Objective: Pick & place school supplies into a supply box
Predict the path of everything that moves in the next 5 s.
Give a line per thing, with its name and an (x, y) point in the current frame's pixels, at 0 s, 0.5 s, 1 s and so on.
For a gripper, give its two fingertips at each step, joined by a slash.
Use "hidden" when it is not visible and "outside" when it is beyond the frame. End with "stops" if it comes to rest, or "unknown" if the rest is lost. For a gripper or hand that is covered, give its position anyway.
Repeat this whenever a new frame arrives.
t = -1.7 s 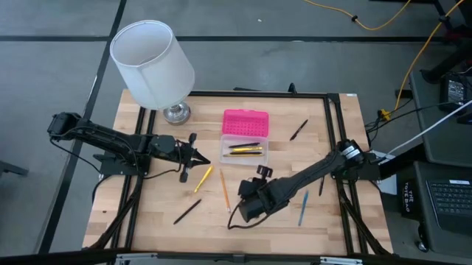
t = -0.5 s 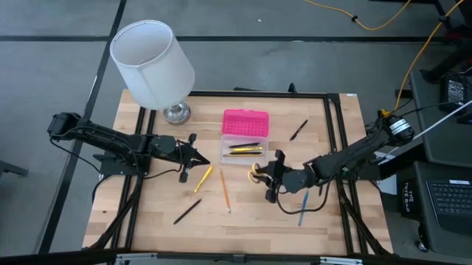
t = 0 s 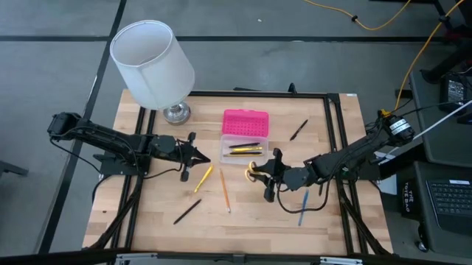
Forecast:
yellow-handled scissors: (258, 174) (251, 161) (245, 148) (242, 144) (243, 146) stops
robot's right gripper: (250, 174)/(252, 170) (242, 159)/(243, 155) (236, 145)/(237, 141) (234, 142)/(235, 139) (233, 144)/(235, 141) stops

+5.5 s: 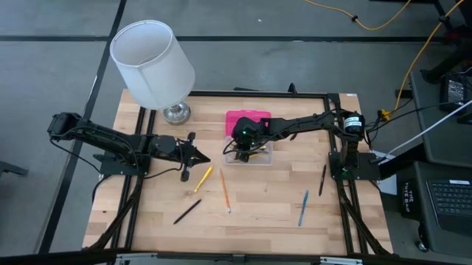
robot's left gripper: (211, 161)/(210, 161) (211, 161)/(210, 161) (210, 161)/(210, 161) (209, 161)/(209, 161) (203, 162)/(203, 162) (202, 176)/(202, 176) (203, 182)/(203, 182) (203, 178)/(205, 180) stops
robot's right gripper: (235, 147)/(236, 143) (234, 148)/(236, 142) (232, 141)/(233, 136) (237, 142)/(237, 142) (239, 153)/(239, 152) (239, 153)/(239, 153) (239, 155)/(239, 154) (239, 159)/(239, 159) stops

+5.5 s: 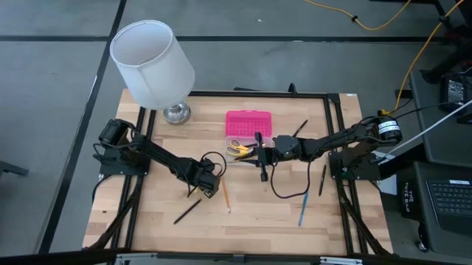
yellow pen: (204, 180) (206, 180) (206, 180) (204, 178) (209, 174) (215, 171) (226, 172) (230, 167) (238, 157) (244, 152) (244, 156)
robot's left gripper: (202, 179)/(206, 183) (204, 180)/(205, 181) (205, 180)/(205, 181) (203, 179)/(203, 180) (204, 174)/(205, 175) (216, 170)/(217, 170) (229, 171)/(229, 172) (232, 167)/(232, 168) (238, 155)/(238, 156) (243, 151)/(243, 152) (245, 157)/(245, 158)
robot's right gripper: (239, 160)/(239, 159) (239, 160)/(239, 159) (240, 161)/(239, 159) (240, 161)/(240, 160) (240, 161)/(240, 160) (245, 163)/(245, 162) (253, 171)/(253, 171) (258, 167)/(258, 166) (262, 156)/(263, 155) (264, 146)/(264, 146) (266, 139)/(266, 139)

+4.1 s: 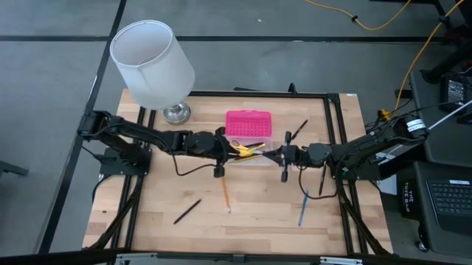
robot's left gripper: (240, 154)/(240, 155) (244, 152)/(244, 152) (244, 157)/(244, 158) (242, 155)/(242, 157) (242, 154)/(242, 157) (239, 149)/(239, 152) (228, 153)/(228, 153) (219, 163)/(219, 163) (218, 166)/(218, 166) (217, 170)/(217, 170) (217, 169)/(217, 169)
robot's right gripper: (262, 154)/(262, 154) (265, 144)/(265, 143) (266, 138)/(266, 137) (265, 137)/(265, 136) (265, 137)/(265, 136) (266, 136)/(266, 135) (270, 135)/(270, 135) (271, 137)/(271, 137) (274, 128)/(274, 127) (274, 128)/(274, 127) (271, 125)/(272, 125)

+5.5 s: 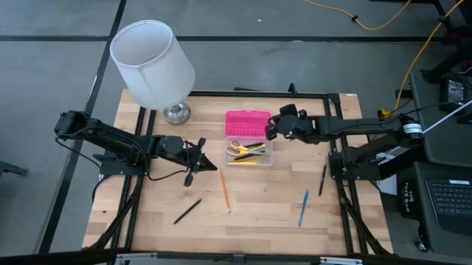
robot's right gripper: (273, 118)/(274, 118) (289, 118)/(289, 118) (300, 122)/(301, 123) (304, 121)/(305, 121) (304, 121)/(306, 121) (303, 121)/(307, 122) (297, 126)/(300, 128) (299, 130)/(303, 132) (298, 127)/(301, 129) (299, 130)/(302, 132) (300, 131)/(303, 132)

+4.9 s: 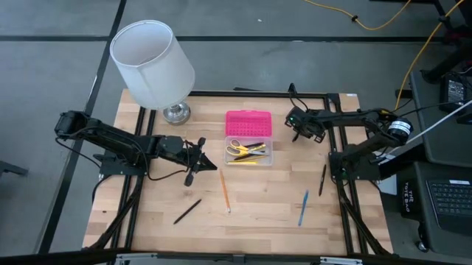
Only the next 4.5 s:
black pen: (299, 130) (300, 132) (301, 132) (296, 132) (285, 128) (275, 130) (262, 145) (252, 153) (246, 155) (246, 156)
robot's right gripper: (300, 130)/(303, 132) (301, 133)/(303, 133) (301, 134)/(302, 133) (294, 130)/(296, 129) (281, 130)/(282, 129) (275, 130)/(276, 129) (263, 149)/(263, 147) (254, 157)/(254, 155) (251, 159)/(251, 157) (251, 160)/(251, 158)

